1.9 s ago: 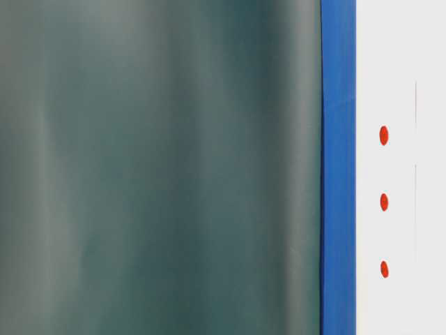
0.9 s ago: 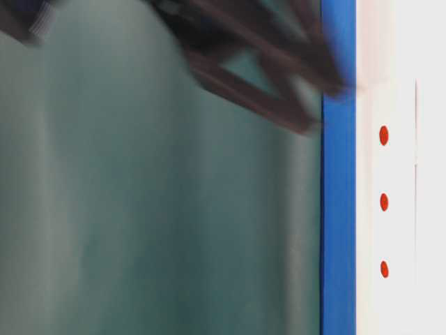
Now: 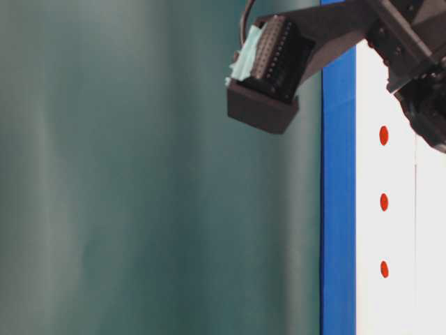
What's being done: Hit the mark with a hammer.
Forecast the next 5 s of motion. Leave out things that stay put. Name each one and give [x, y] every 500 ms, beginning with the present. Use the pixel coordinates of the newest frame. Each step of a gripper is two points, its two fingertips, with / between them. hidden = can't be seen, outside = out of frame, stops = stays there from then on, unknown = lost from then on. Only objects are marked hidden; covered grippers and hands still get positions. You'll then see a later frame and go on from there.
wooden mallet: hidden hidden [298, 262] [261, 250] [222, 228] [178, 236] [153, 238] [148, 239] [149, 239] [152, 238] [152, 241]
right gripper: [445, 206]/[445, 208] [445, 199]/[445, 202] [324, 182]/[311, 187] [277, 190]/[267, 194] [237, 202]/[226, 205] [195, 218]/[167, 219] [171, 224]/[141, 227] [167, 225]/[137, 229] [167, 225]/[137, 229] [170, 224]/[140, 228] [173, 224]/[135, 229]
left gripper: outside outside outside outside outside outside outside outside outside [126, 311]/[142, 310] [138, 306]/[145, 309]

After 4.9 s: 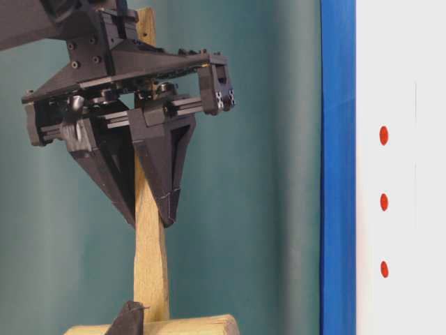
wooden mallet: [151, 239] [160, 248] [175, 249] [185, 250] [186, 249] [192, 242] [212, 226] [224, 207] [218, 198] [238, 191] [317, 185]
right gripper: [169, 225]/[139, 230] [188, 221]/[123, 229] [207, 200]/[159, 204] [220, 186]/[191, 188] [222, 184]/[208, 188] [227, 181]/[215, 186] [243, 169]/[232, 175] [253, 144]/[243, 151] [247, 139]/[238, 145] [263, 137]/[255, 141] [346, 122]/[338, 127]
left gripper: [137, 304]/[144, 307] [144, 314]/[150, 317] [167, 324]/[162, 318] [181, 329]/[169, 318] [182, 329]/[169, 317] [179, 328]/[170, 309] outside outside outside outside outside

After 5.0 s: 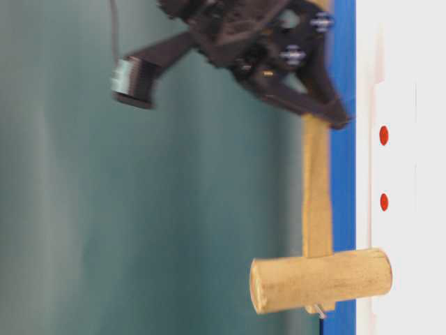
wooden mallet: [318, 185] [236, 140] [280, 115] [261, 98] [216, 86] [218, 81] [220, 75] [222, 103] [224, 150] [226, 198] [228, 217]
right gripper: [346, 122]/[338, 128] [268, 77]/[260, 83] [319, 52]/[310, 59] [299, 35]/[289, 42] [252, 22]/[243, 30] [254, 15]/[244, 22] [256, 8]/[246, 15] [257, 39]/[247, 45] [259, 94]/[249, 100] [260, 149]/[250, 154] [262, 169]/[251, 174]

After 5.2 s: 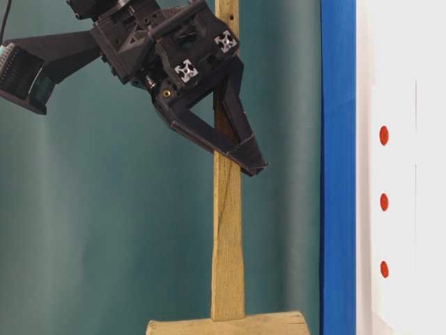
wooden mallet: [228, 218] [226, 216] [228, 218] [243, 222] [240, 223] [224, 235] [236, 239] [236, 238] [239, 233] [244, 225] [251, 216]
right gripper: [262, 169]/[252, 174] [260, 169]/[250, 174] [261, 170]/[251, 175] [256, 173]/[240, 179] [249, 181]/[221, 183] [247, 181]/[214, 186] [271, 183]/[235, 191] [279, 189]/[255, 197] [283, 188]/[266, 196] [285, 183]/[268, 190] [288, 168]/[272, 177]
left gripper: outside [227, 306]/[214, 288] [227, 303]/[216, 290] [230, 304]/[221, 293] [216, 299]/[223, 301] [188, 289]/[234, 301] [196, 293]/[245, 307] [194, 293]/[244, 307] [189, 299]/[241, 313] [183, 310]/[236, 323] [179, 316]/[233, 329]

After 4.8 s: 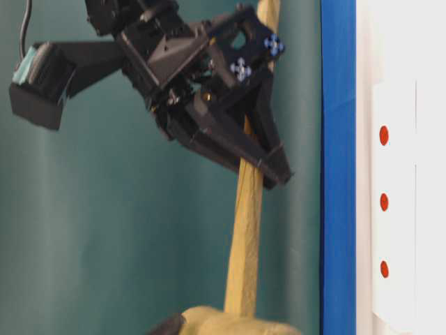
wooden mallet: [247, 220] [259, 209] [272, 197] [332, 210] [426, 230] hidden hidden hidden hidden hidden hidden
right gripper: [286, 179]/[270, 187] [291, 151]/[275, 160] [296, 122]/[281, 133] [365, 109]/[344, 123] [433, 116]/[429, 132] [445, 145]/[445, 158] [445, 148]/[445, 164] [422, 133]/[397, 159] [390, 116]/[334, 153] [290, 139]/[256, 149] [215, 121]/[198, 128]

